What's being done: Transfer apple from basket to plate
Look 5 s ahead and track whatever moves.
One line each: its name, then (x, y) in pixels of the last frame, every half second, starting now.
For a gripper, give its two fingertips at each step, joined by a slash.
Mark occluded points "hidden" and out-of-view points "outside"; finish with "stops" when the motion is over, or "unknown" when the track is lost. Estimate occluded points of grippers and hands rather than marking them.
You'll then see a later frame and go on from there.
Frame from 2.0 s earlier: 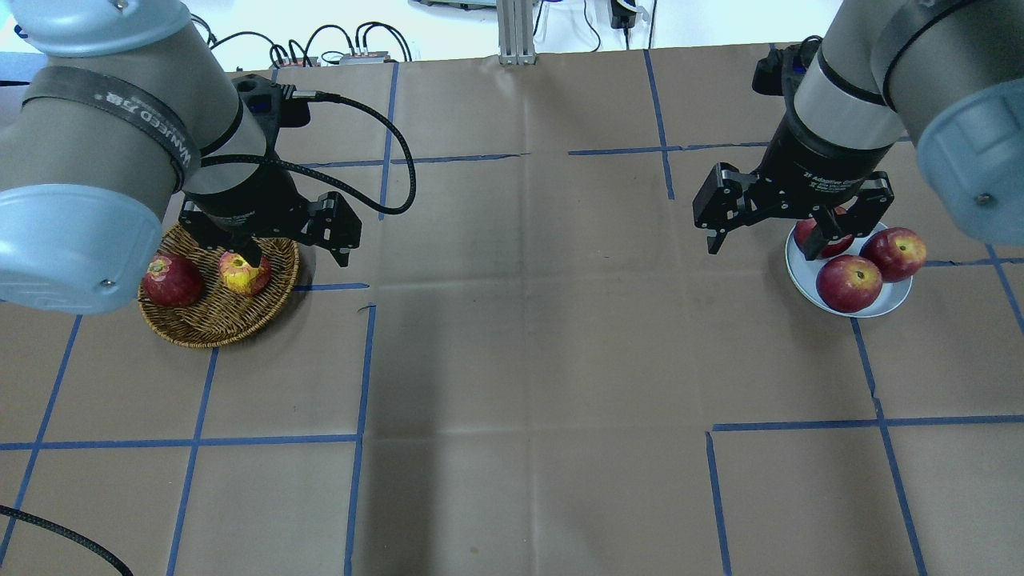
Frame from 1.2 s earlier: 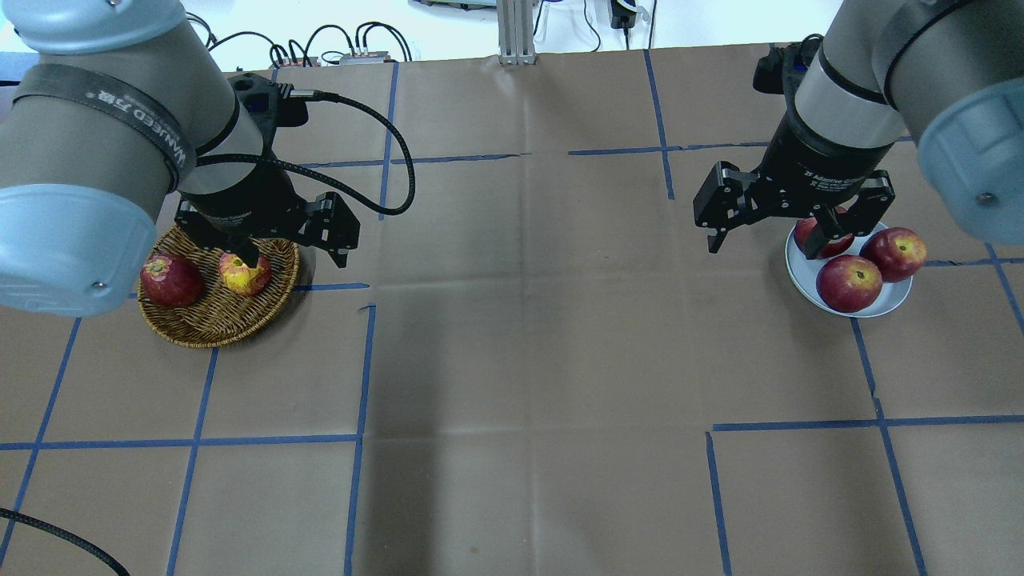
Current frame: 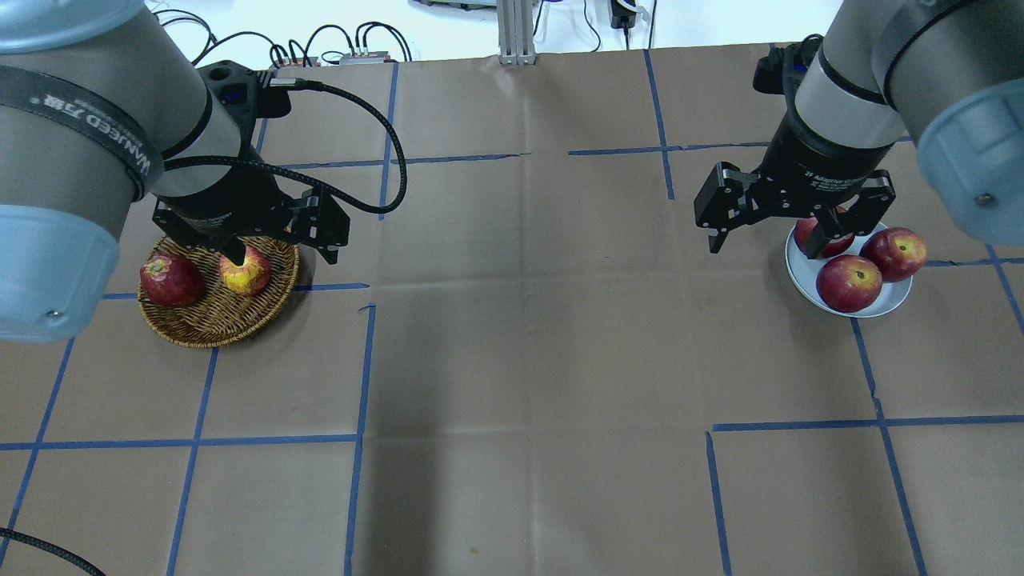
red-yellow apple: (243, 270) (243, 270) (243, 270) (243, 270) (243, 270) (243, 270) (243, 270) (243, 270) (244, 269) (257, 249) (371, 221)
robot's left gripper: (246, 257)/(330, 255) (242, 244)/(325, 240) (229, 242)/(305, 242) (217, 251)/(282, 256) (210, 254)/(269, 261) (223, 252)/(275, 260) (211, 258)/(262, 267) (218, 270)/(267, 278) (225, 271)/(269, 278) (245, 243)/(279, 247) (358, 220)/(395, 219)

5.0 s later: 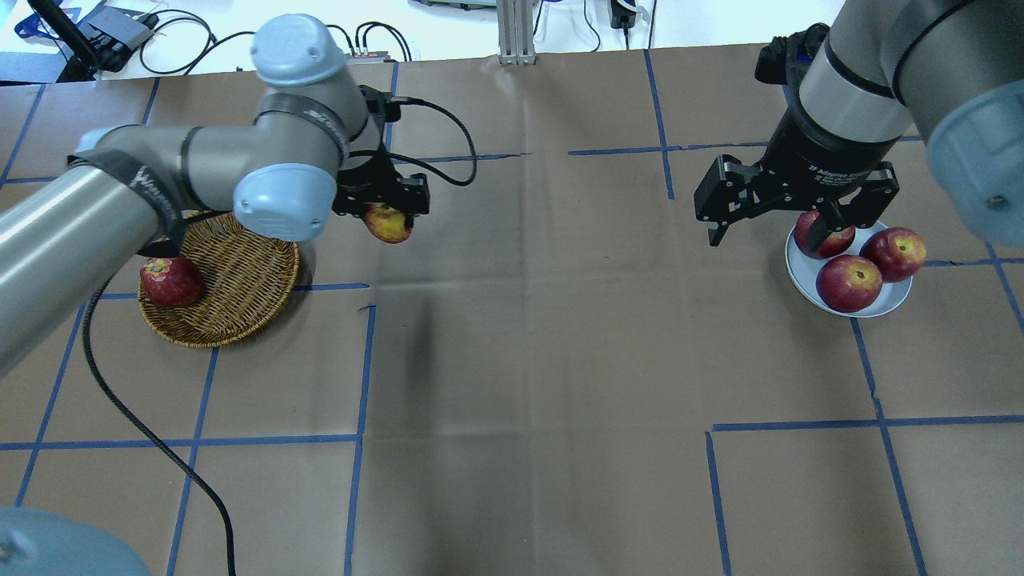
red-yellow apple: (387, 219) (473, 247) (515, 259) (519, 259) stops
robot's left gripper: (369, 222)/(406, 221) (480, 252)/(514, 251) (497, 261)/(530, 260) (498, 261)/(535, 259) (499, 262)/(537, 260) (495, 250)/(550, 246) (420, 203)/(488, 199) (279, 210)/(358, 214) (205, 222)/(286, 222) (202, 222)/(283, 222) (198, 231)/(280, 231)
robot's right gripper: (717, 238)/(806, 243) (717, 237)/(806, 242) (717, 237)/(806, 242) (717, 237)/(806, 242) (718, 236)/(806, 241) (718, 235)/(807, 240) (717, 227)/(806, 232) (696, 203)/(783, 212) (589, 170)/(669, 179) (510, 187)/(579, 194) (491, 220)/(552, 220)

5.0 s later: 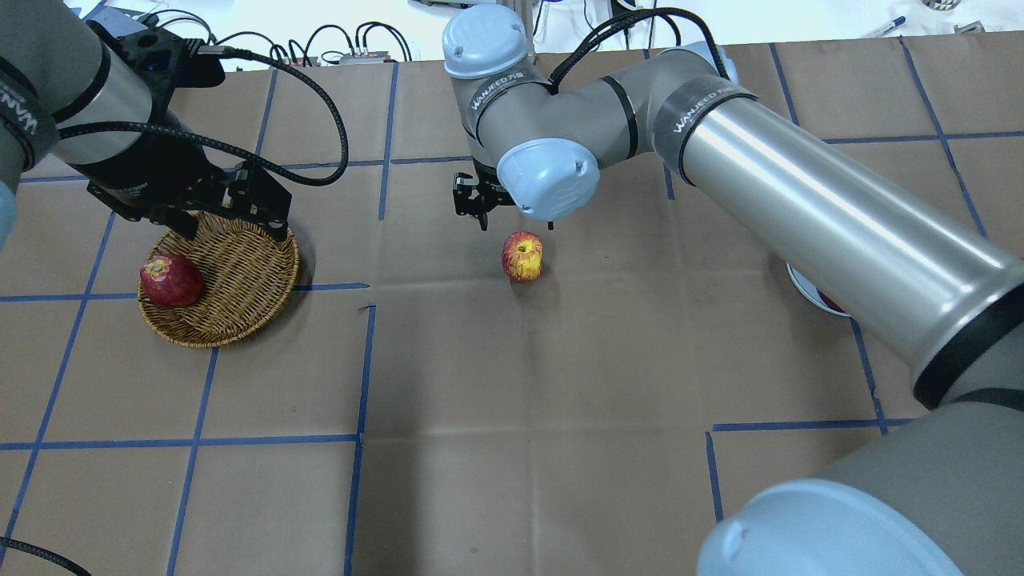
red-yellow apple: (523, 256) (523, 256) (523, 256) (527, 251) (536, 206) (637, 172) (781, 166) (894, 201) (876, 224) stops
robot's left gripper: (198, 232)/(280, 232) (200, 236)/(281, 237) (191, 230)/(274, 232) (196, 222)/(278, 224) (215, 224)/(296, 230) (232, 230)/(313, 239) (237, 235)/(317, 245) (240, 239)/(319, 249) stops
robot's right gripper: (492, 222)/(552, 222) (499, 232)/(555, 229) (504, 247)/(558, 244) (514, 237)/(549, 236) (523, 198)/(558, 197) (658, 150)/(697, 144) (842, 164)/(879, 152) (874, 198)/(907, 184) (858, 217)/(890, 204) (856, 222)/(888, 208) (854, 220)/(907, 197)

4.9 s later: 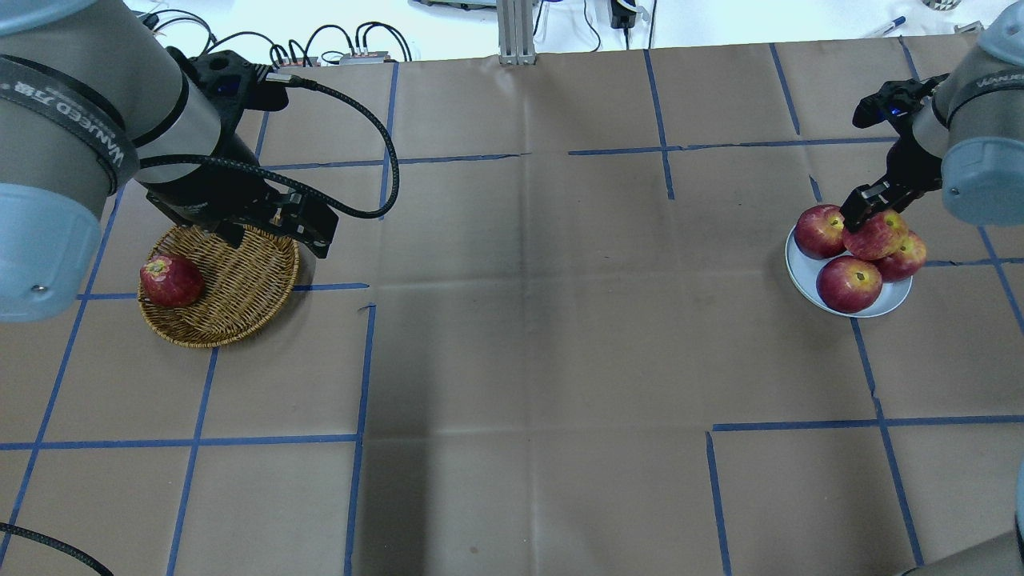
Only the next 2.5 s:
robot's left gripper: (244, 241)/(322, 250) (244, 242)/(322, 251) (242, 242)/(321, 251) (217, 236)/(299, 251) (230, 245)/(310, 259) (237, 247)/(317, 260)
robot's right gripper: (854, 222)/(902, 201) (867, 194)/(927, 171) (838, 167)/(910, 150) (763, 187)/(847, 174) (727, 199)/(813, 188) (726, 199)/(813, 188)

